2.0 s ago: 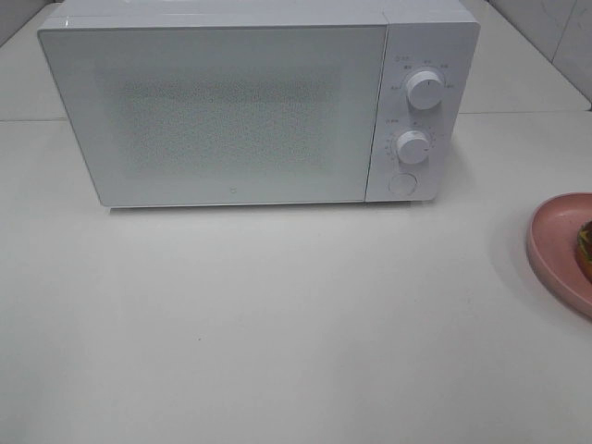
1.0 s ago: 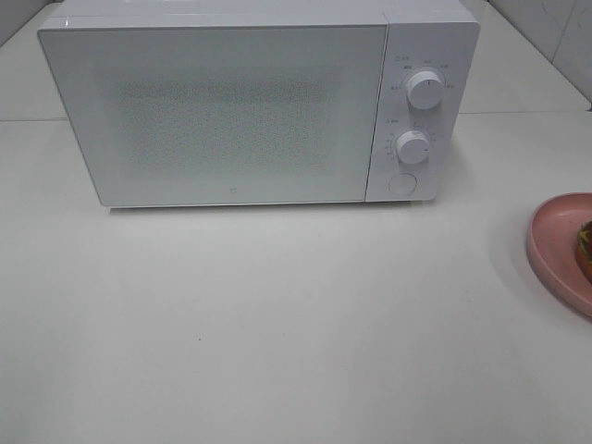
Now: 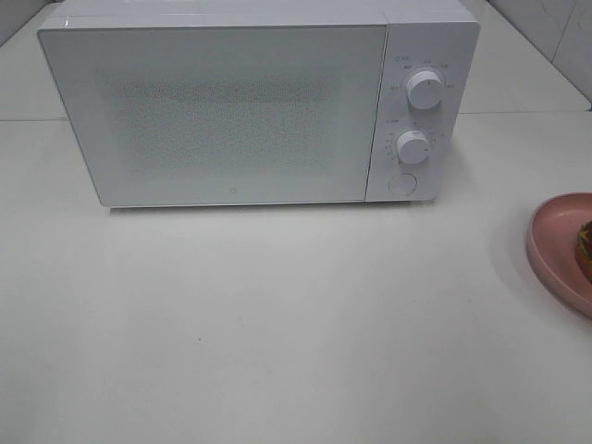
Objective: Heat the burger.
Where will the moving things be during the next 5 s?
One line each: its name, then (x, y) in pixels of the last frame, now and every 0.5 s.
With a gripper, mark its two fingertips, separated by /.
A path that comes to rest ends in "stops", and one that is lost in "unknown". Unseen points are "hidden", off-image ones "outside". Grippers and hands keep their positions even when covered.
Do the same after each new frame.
black robot gripper: outside outside outside (459, 184)/(460, 173) (465, 190)/(464, 183) (464, 189)/(463, 182) (445, 193)/(445, 186) (426, 188)/(426, 182) (414, 190)/(414, 184) (402, 192)/(402, 187) (396, 191)/(396, 186)

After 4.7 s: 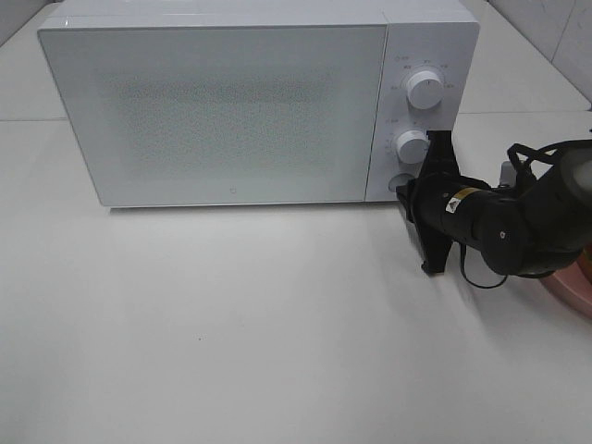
white microwave door: (223, 117) (223, 119) (224, 120) (187, 173) (150, 198) (135, 205) stops
black robot gripper: (398, 193)/(398, 188) (394, 190)/(395, 185) (390, 187)/(391, 181) (390, 187)/(391, 181) (397, 186)/(397, 179) (403, 198)/(403, 192) (429, 218)/(426, 211) (474, 239)/(468, 228) (519, 260)/(512, 242) (520, 265)/(543, 239) (512, 286)/(557, 251)

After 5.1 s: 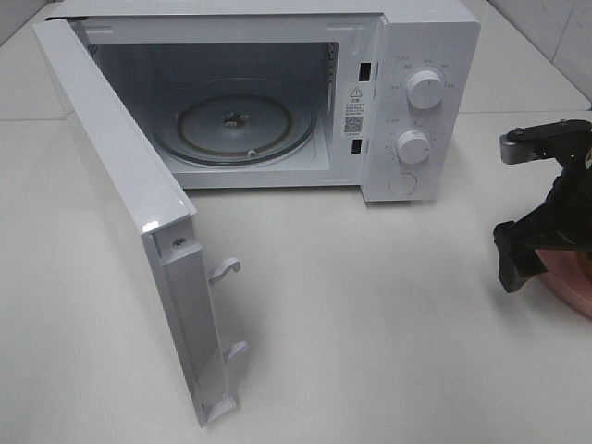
pink plate: (590, 257) (590, 257) (590, 257) (590, 273) (590, 272) (590, 275) (590, 282) (590, 280) hidden hidden (588, 259)
burger: (590, 242) (590, 242) (590, 242) (590, 249) (590, 248) (590, 249) (590, 255) (590, 253) hidden hidden hidden
black robot gripper: (509, 291)/(558, 254) (487, 299)/(561, 276) (489, 305)/(563, 279) (516, 291)/(536, 280) (521, 293)/(537, 281) (527, 300)/(541, 288) (535, 317)/(548, 304) (542, 327)/(555, 312) (578, 305)/(581, 293) (590, 306)/(590, 294) (582, 315)/(585, 302)

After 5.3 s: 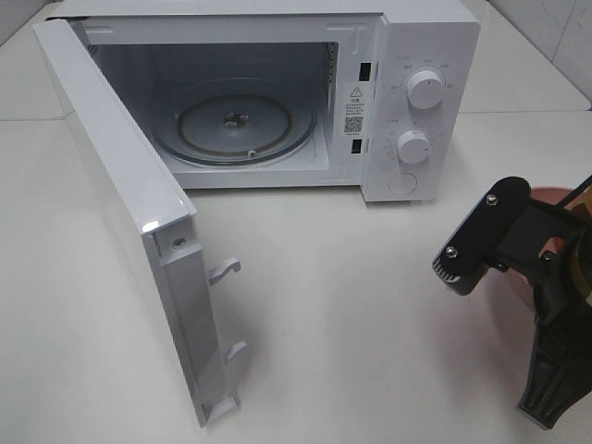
pink plate: (581, 255) (540, 249) (476, 227) (412, 204) (344, 203) (302, 207) (293, 207) (283, 214) (269, 204) (251, 172) (236, 165)
burger: (590, 228) (564, 212) (491, 189) (418, 166) (348, 157) (302, 157) (290, 160) (272, 169) (254, 160) (245, 132) (234, 127)
black robot gripper: (568, 315)/(574, 302) (536, 308)/(542, 295) (495, 282)/(500, 268) (454, 255)/(458, 241) (402, 248)/(406, 234) (368, 249)/(372, 235) (365, 247)/(369, 233) (357, 251)/(360, 238) (340, 239)/(344, 225) (321, 204)/(324, 191) (296, 191)/(299, 179)

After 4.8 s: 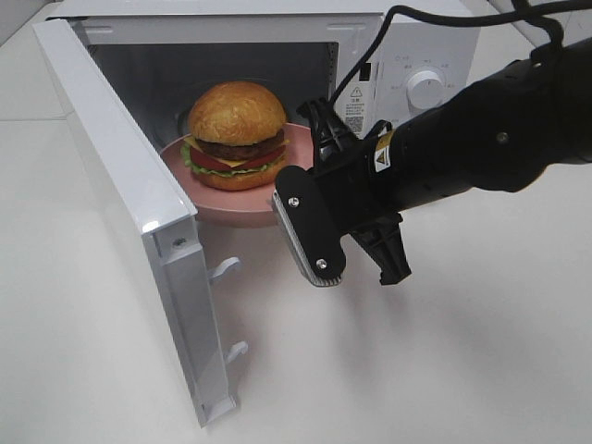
pink plate: (241, 173) (228, 152) (229, 149) (217, 138) (218, 128) (214, 124) (206, 119) (199, 115) (196, 112) (204, 120) (209, 125)
burger: (236, 136) (231, 114) (236, 112) (223, 104) (225, 95) (220, 92) (211, 90) (202, 87) (204, 84) (205, 90) (206, 94)
black robot gripper: (303, 201)/(307, 189) (284, 175)/(288, 164) (280, 169)/(284, 158) (262, 158)/(266, 147) (258, 147)/(262, 137) (251, 141)/(254, 131) (241, 136)/(245, 126) (232, 131)/(236, 121) (229, 129)/(233, 119) (237, 143)/(239, 110) (248, 154)/(247, 99)

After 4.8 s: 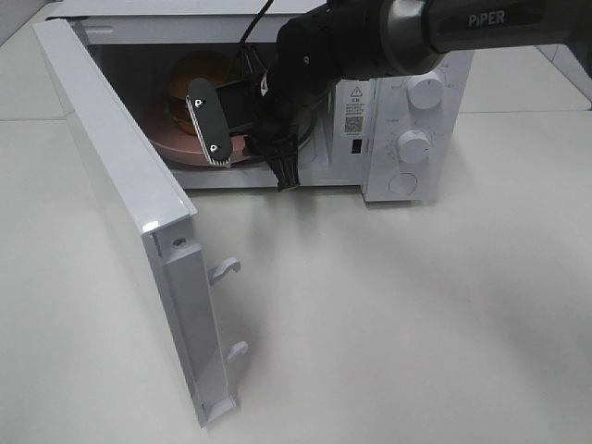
black robot gripper: (243, 153)/(243, 102) (255, 156)/(253, 96) (266, 162)/(265, 93) (279, 176)/(284, 98) (316, 202)/(332, 128) (389, 245)/(422, 193) (462, 288)/(512, 259) outside outside outside outside

